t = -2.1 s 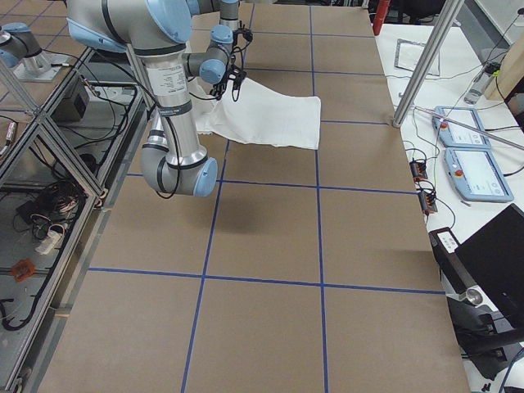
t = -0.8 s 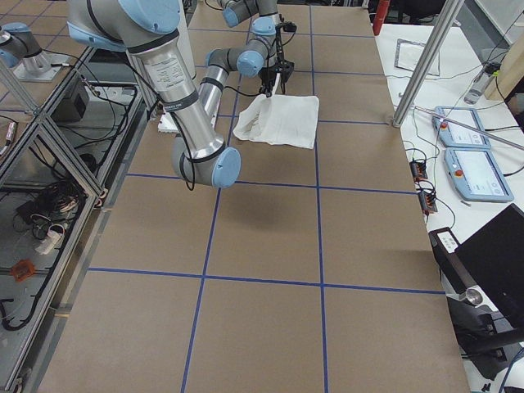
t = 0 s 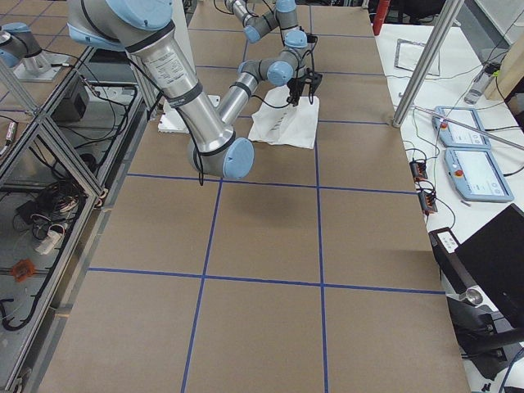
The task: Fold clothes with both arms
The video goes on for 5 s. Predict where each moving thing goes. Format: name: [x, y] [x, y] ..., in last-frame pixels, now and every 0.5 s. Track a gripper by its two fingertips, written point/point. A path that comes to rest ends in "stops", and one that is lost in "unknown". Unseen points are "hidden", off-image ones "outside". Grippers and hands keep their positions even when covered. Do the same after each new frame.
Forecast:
robot's left gripper: [299, 83]/[300, 83] [309, 83]/[309, 83] [314, 81]/[316, 81] [313, 75]/[323, 77] [307, 65]/[315, 68] [297, 52]/[303, 56] stops
robot's right gripper: [296, 108]/[296, 108] [303, 110]/[303, 110] [308, 109]/[306, 112] [314, 103]/[305, 116] [289, 94]/[285, 108] [271, 95]/[274, 107] [268, 101]/[275, 108] [267, 106]/[273, 111] [265, 107]/[271, 112] [266, 109]/[270, 112] [269, 111]/[269, 111]

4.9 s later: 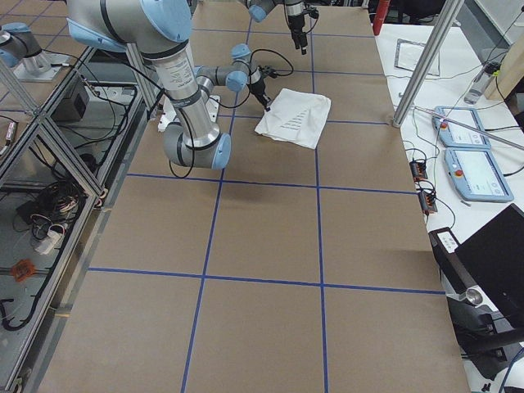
robot's left gripper: [298, 51]/[303, 56] [300, 50]/[306, 55] [301, 49]/[306, 55] [301, 49]/[307, 54] [301, 49]/[307, 54] [302, 49]/[308, 54] [304, 49]/[310, 54] [304, 49]/[310, 54] [305, 49]/[311, 54] [310, 39]/[313, 45] [313, 14]/[311, 23]
robot's right gripper: [268, 111]/[269, 111] [267, 108]/[271, 111] [266, 108]/[271, 112] [268, 109]/[270, 111] [272, 109]/[272, 109] [289, 110]/[289, 110] [308, 121]/[309, 121] [316, 132]/[317, 132] [318, 134]/[327, 139] [333, 155]/[347, 167] [338, 198]/[352, 217]

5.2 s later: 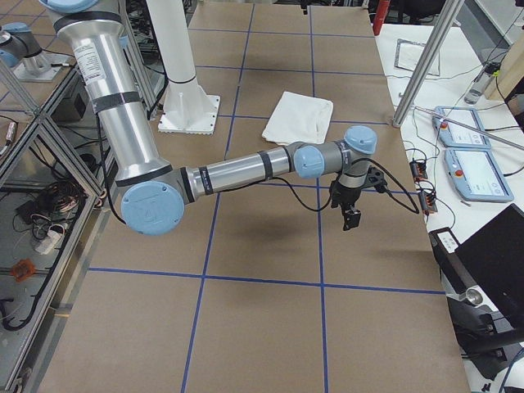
robot's left gripper: [309, 7]/[306, 16] outside/[292, 1] outside outside/[292, 0] outside/[290, 1] stops
robot's right gripper: [335, 207]/[347, 228] [321, 214]/[328, 238] [306, 230]/[310, 256] [309, 234]/[310, 261] [299, 252]/[296, 281] [297, 255]/[293, 285] [297, 255]/[293, 285] [298, 255]/[293, 285] stops

